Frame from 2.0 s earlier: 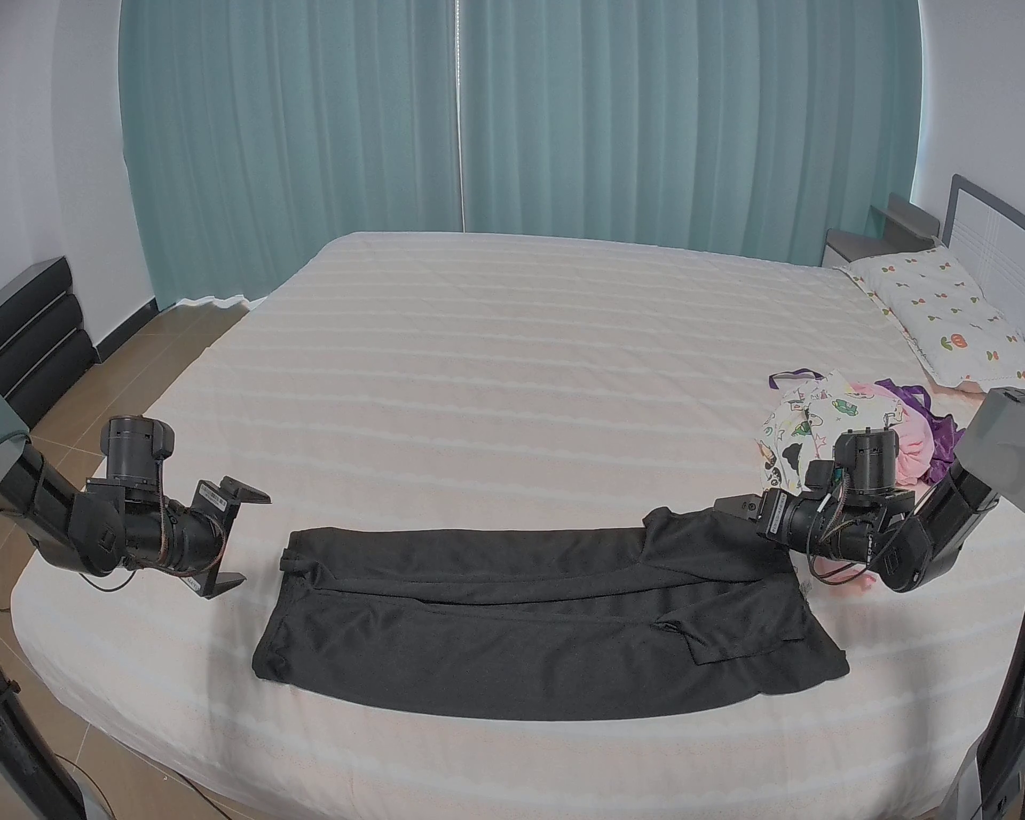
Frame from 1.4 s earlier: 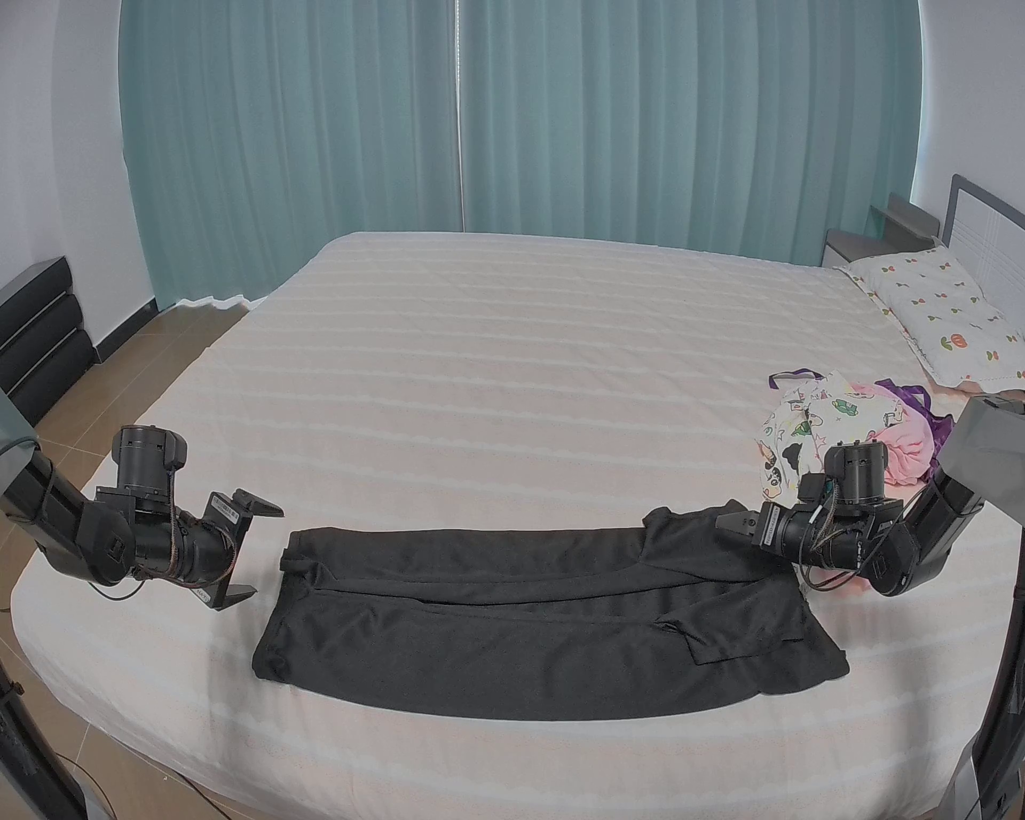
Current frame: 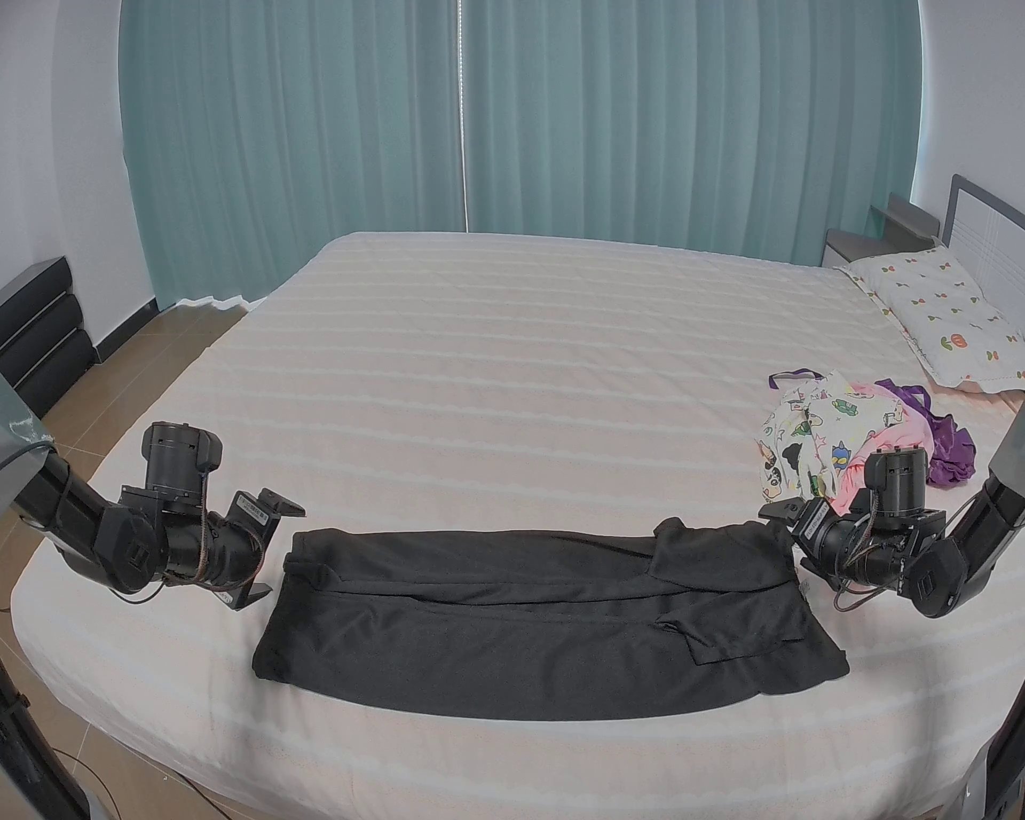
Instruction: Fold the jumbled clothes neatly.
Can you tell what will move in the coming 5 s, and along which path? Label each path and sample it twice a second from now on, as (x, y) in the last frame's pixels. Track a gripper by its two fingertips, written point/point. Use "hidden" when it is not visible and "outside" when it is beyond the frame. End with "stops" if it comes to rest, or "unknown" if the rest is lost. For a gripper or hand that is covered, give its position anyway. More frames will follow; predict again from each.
robot's left gripper: (271, 586)/(304, 513) (295, 591)/(331, 521) (308, 567)/(312, 559) (303, 548)/(305, 544) (302, 539)/(304, 534) (298, 537)/(299, 532) (297, 536)/(299, 532) (296, 536)/(298, 532) (294, 534)/(295, 530) (293, 531)/(294, 527) (282, 463)/(283, 459)
robot's right gripper: (764, 509)/(803, 557) (755, 538)/(793, 591) (750, 544)/(786, 601) (743, 520)/(772, 587) (747, 510)/(782, 573) (784, 508)/(825, 563) (698, 526)/(737, 589) (686, 535)/(722, 598) (701, 524)/(734, 586) (717, 553)/(719, 557) (730, 466)/(731, 470)

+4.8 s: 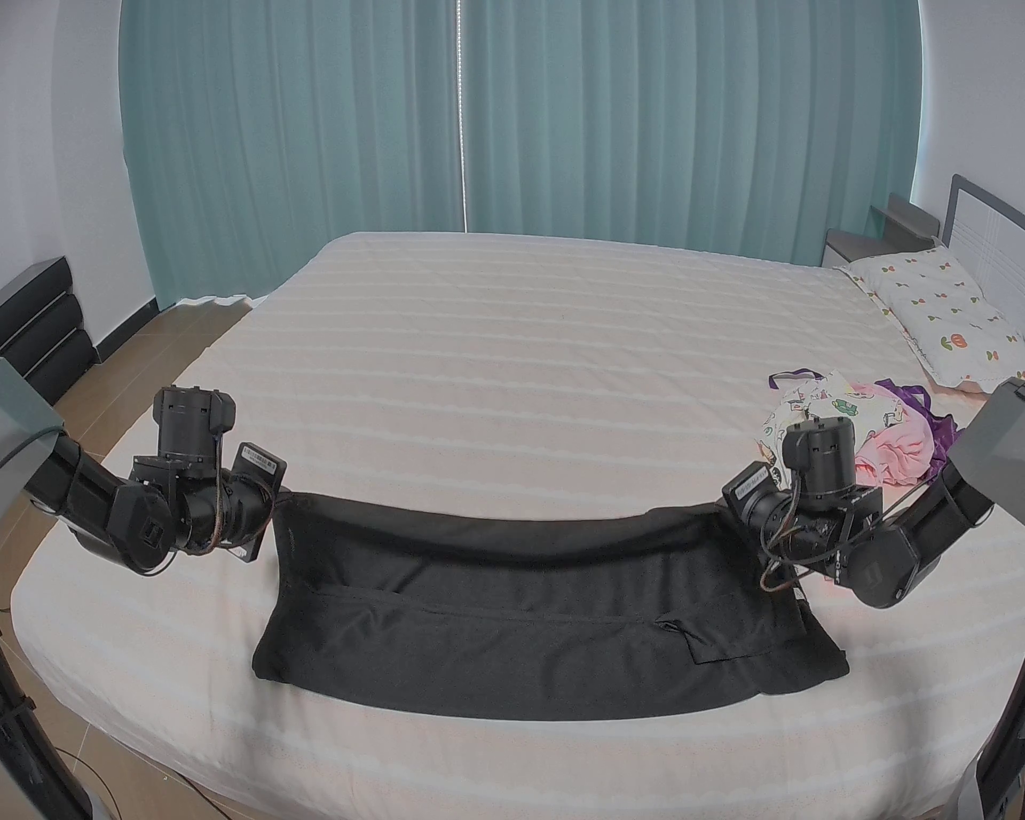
robot's left gripper: (287, 497)/(289, 493) (286, 501)/(287, 497) (291, 560)/(293, 556) (294, 585)/(296, 581) (260, 609)/(300, 546) (250, 599)/(284, 530) (255, 607)/(289, 539) (256, 608)/(290, 541) (254, 612)/(288, 545) (245, 666)/(293, 614) (269, 657)/(281, 646)
robot's right gripper: (722, 500)/(724, 503) (737, 511)/(739, 514) (746, 569)/(748, 572) (744, 571)/(752, 581) (752, 520)/(791, 578) (749, 495)/(795, 535) (758, 510)/(773, 525) (792, 527)/(794, 529) (791, 508)/(827, 559) (809, 544)/(843, 595) (805, 555)/(837, 609)

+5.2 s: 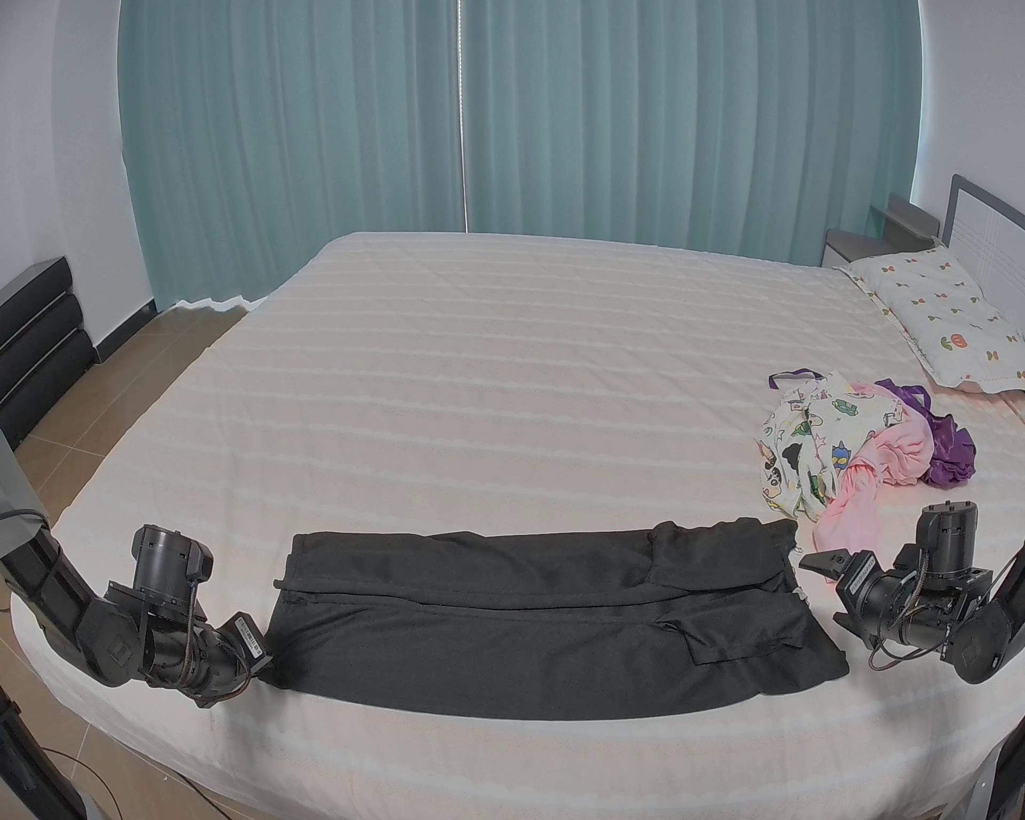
black shirt: (549, 620) (548, 621) (547, 622) (546, 623) (545, 623) (541, 623) (524, 621) (506, 620) (477, 622) (454, 623) (455, 617)
robot's left gripper: (267, 667)/(270, 664) (247, 688)/(271, 671) (226, 617)/(279, 569) (257, 597)/(319, 576) (270, 601)/(326, 584) (288, 597)/(292, 596) (252, 584)/(256, 582) (210, 575)/(213, 572) (159, 550)/(161, 547) (139, 535)/(142, 532) (164, 550)/(167, 547)
robot's right gripper: (806, 559)/(837, 612) (806, 563)/(838, 616) (802, 567)/(835, 619) (793, 576)/(828, 627) (789, 581)/(824, 630) stops

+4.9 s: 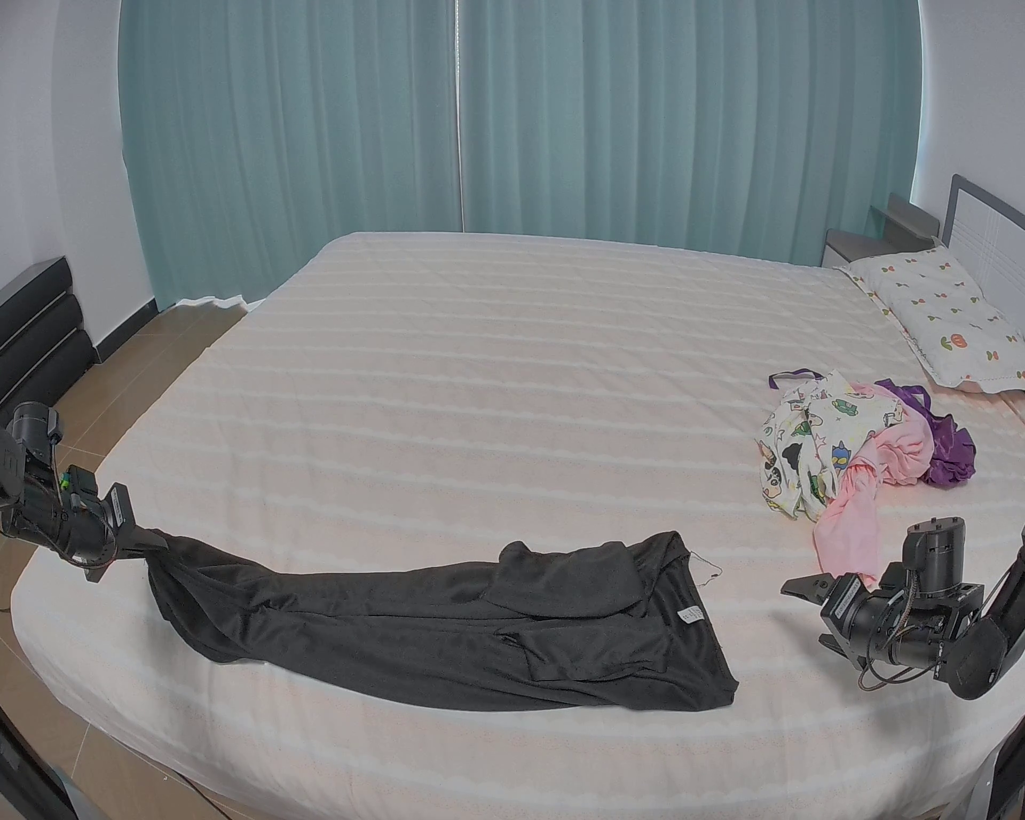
black shirt: (456, 625) (450, 586) (440, 580) (429, 573) (395, 572) (371, 577) (368, 581) (368, 581) (404, 582) (464, 583) (510, 585)
robot's left gripper: (163, 549)/(166, 546) (162, 544)/(164, 541) (188, 503)/(191, 500) (247, 483)/(251, 478) (330, 467)/(335, 463) (407, 478)/(412, 474) (402, 512)/(460, 453) (333, 493)/(379, 423) (247, 516)/(279, 440) (223, 539)/(252, 465) (238, 566)/(263, 490)
robot's right gripper: (788, 584)/(823, 634) (788, 585)/(823, 634) (787, 585)/(823, 634) (787, 585)/(823, 635) (786, 587)/(822, 636) (784, 592)/(821, 641) (784, 593)/(820, 642) (784, 594)/(820, 643) (771, 594)/(809, 641) (720, 548)/(758, 600) (630, 538)/(678, 588)

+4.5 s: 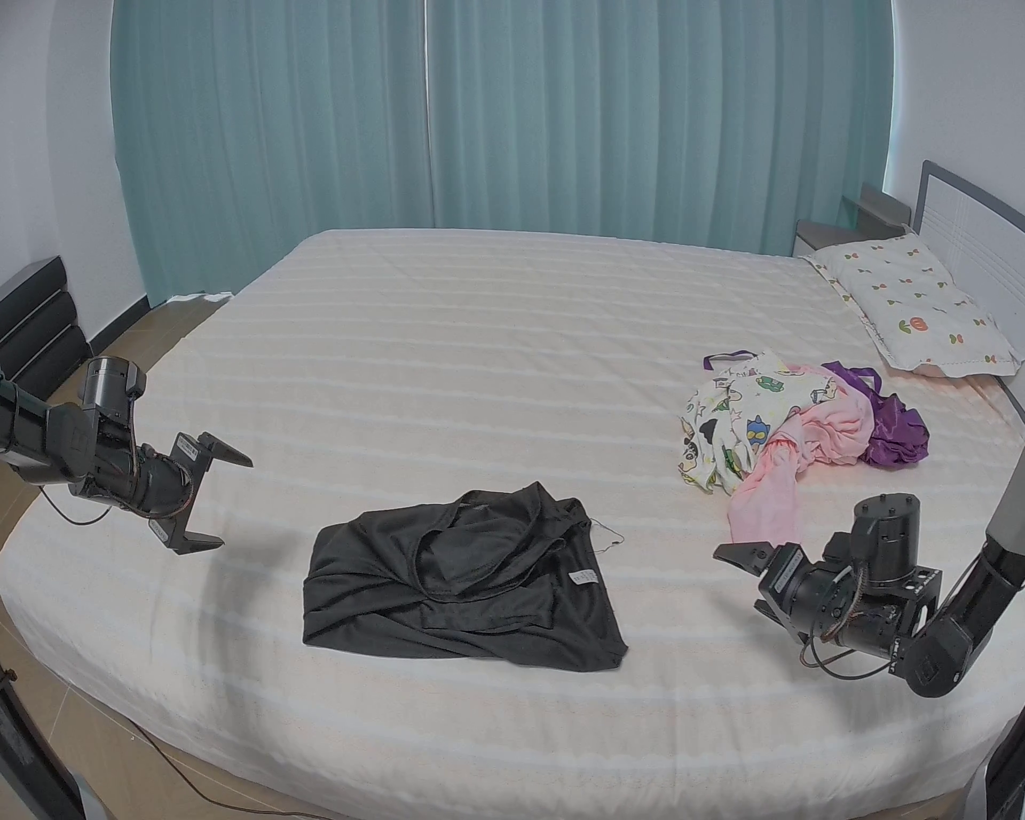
black shirt: (464, 583) (510, 585) (556, 587) (583, 588) stops
robot's left gripper: (223, 539)/(252, 465) (238, 566)/(263, 490) (258, 578)/(283, 502) (259, 581)/(283, 505) (259, 582)/(283, 506) stops
robot's right gripper: (720, 548)/(758, 600) (630, 538)/(678, 588) (587, 539)/(642, 587) (626, 547)/(685, 594) (583, 541)/(645, 587) (560, 556)/(602, 586) (615, 561)/(618, 564) (697, 536)/(700, 538) (669, 503)/(717, 552) (603, 482)/(661, 532) (611, 433)/(673, 487)

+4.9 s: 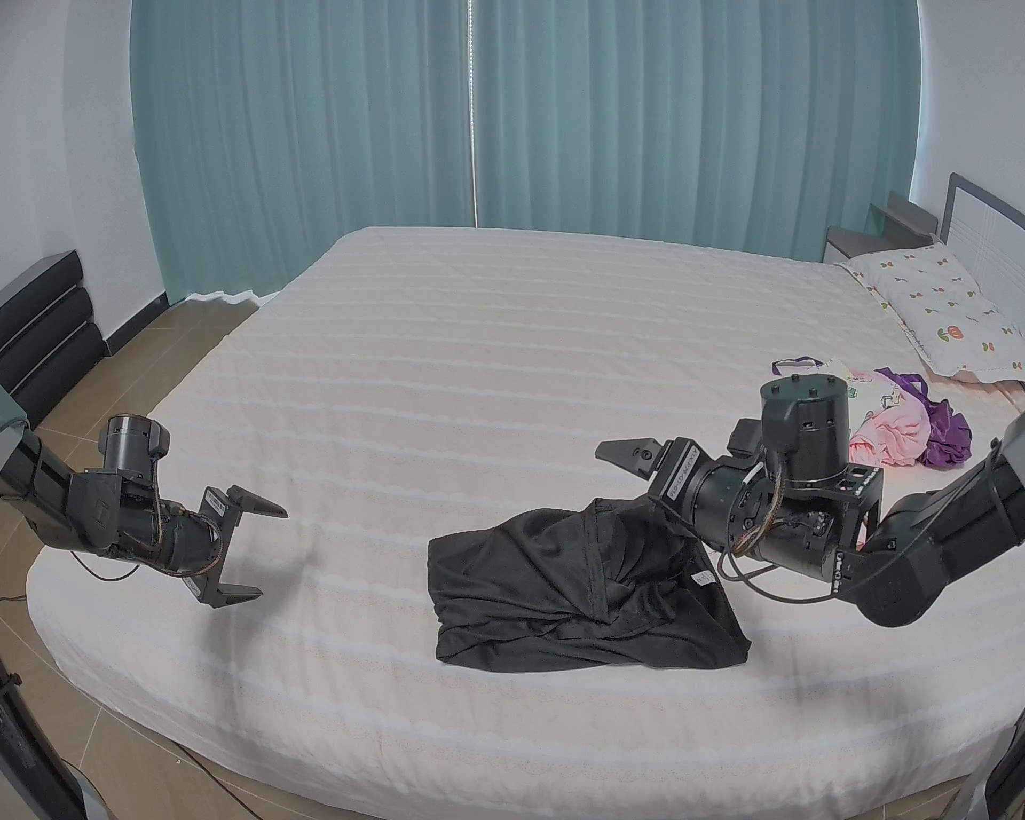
robot's right gripper: (605, 445)/(666, 498) (687, 428)/(743, 485) (620, 472)/(682, 519) (555, 549)/(622, 574) (603, 574)/(606, 575) (675, 559)/(678, 561) (726, 528)/(729, 530) (697, 560)/(719, 571) (666, 489)/(719, 522) (617, 505)/(670, 532) (667, 490)/(669, 492)

